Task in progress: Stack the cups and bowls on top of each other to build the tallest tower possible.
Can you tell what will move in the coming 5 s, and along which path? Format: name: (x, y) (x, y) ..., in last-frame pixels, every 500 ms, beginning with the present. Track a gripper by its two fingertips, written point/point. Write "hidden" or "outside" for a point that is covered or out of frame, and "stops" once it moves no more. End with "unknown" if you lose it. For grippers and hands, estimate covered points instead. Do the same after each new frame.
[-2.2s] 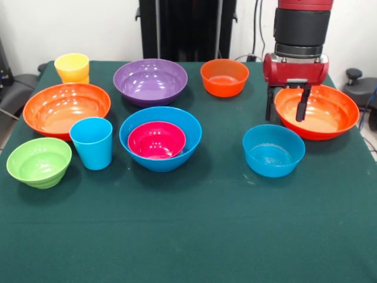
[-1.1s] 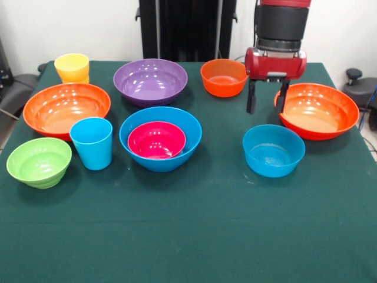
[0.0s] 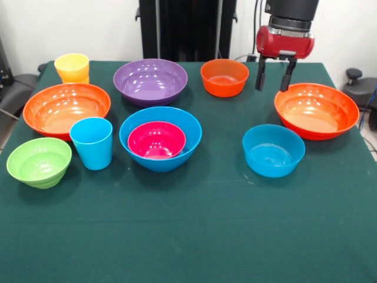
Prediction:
gripper: (283, 91)/(265, 90) (270, 102)/(252, 101) (264, 108)/(247, 107) (274, 102)/(256, 101) (283, 86)/(263, 84) (288, 85)/(269, 82) (290, 97)/(272, 95) (273, 87)/(254, 85) (249, 68)/(230, 65) (261, 64)/(242, 62) (280, 62)/(261, 59)

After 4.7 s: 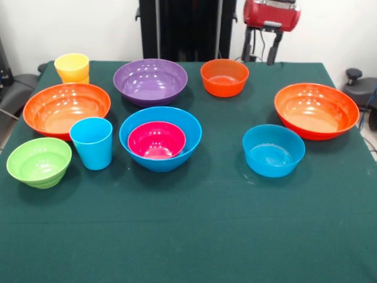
gripper: (269, 64)/(250, 61) (282, 61)/(263, 59) (273, 62)/(253, 59) (239, 28)/(218, 23) (261, 15)/(238, 11) (283, 37)/(260, 35) (274, 41)/(253, 39) (275, 47)/(257, 46) (269, 48)/(249, 46) (261, 58)/(238, 54) (275, 84)/(252, 81)

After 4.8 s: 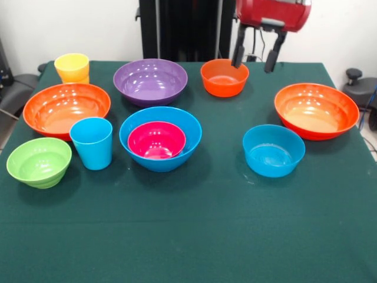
gripper: (268, 74)/(245, 71) (283, 95)/(261, 93) (287, 113)/(267, 112) (287, 113)/(268, 112) (284, 98)/(265, 96) (286, 83)/(269, 81) (284, 66)/(267, 64) (282, 70)/(266, 68) (276, 70)/(259, 65) (266, 69)/(249, 63) (269, 67)/(251, 61)

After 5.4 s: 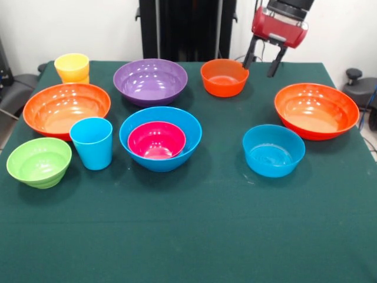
gripper: (268, 75)/(250, 69) (265, 90)/(247, 84) (260, 100)/(243, 93) (259, 112)/(242, 106) (263, 114)/(246, 109) (266, 115)/(249, 110) (275, 116)/(258, 110) (281, 114)/(263, 109) (282, 111)/(264, 105) (290, 104)/(271, 98) (296, 107)/(278, 102)

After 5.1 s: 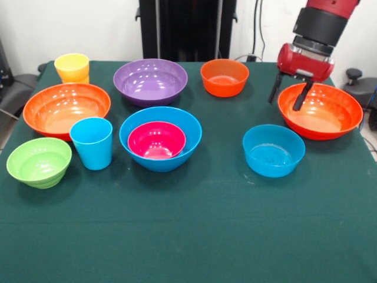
wide orange bowl: (320, 111) (303, 104) (295, 105) (295, 113) (296, 122) (293, 126) (287, 126) stops
translucent blue bowl: (273, 150) (271, 152) (267, 155) (262, 159) (259, 163) (255, 168) (251, 170) stops
gripper: (295, 108)/(278, 103) (278, 123)/(261, 118) (268, 130)/(250, 125) (257, 125)/(257, 125) (263, 120)/(263, 120) (266, 114)/(266, 114) (262, 109)/(262, 109) (267, 106)/(265, 106) (279, 110)/(257, 105) (279, 119)/(257, 116) (276, 116)/(254, 118)

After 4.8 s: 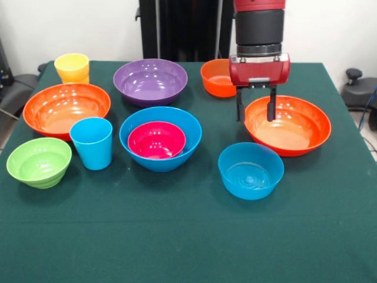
wide orange bowl: (287, 126) (287, 126) (287, 126) (287, 126) (287, 126) (287, 126) (287, 126) (287, 126) (287, 126) (281, 125) (272, 124)
translucent blue bowl: (251, 170) (251, 170) (251, 170) (251, 170) (251, 170) (251, 170) (251, 170) (251, 170) (251, 170) (248, 172) (244, 175)
gripper: (271, 120)/(248, 121) (292, 111)/(270, 114) (332, 98)/(312, 101) (315, 89)/(293, 91) (256, 68)/(232, 66) (246, 82)/(224, 81) (254, 88)/(233, 88) (265, 103)/(245, 103) (265, 119)/(245, 119) (241, 130)/(221, 130) (236, 131)/(236, 131)

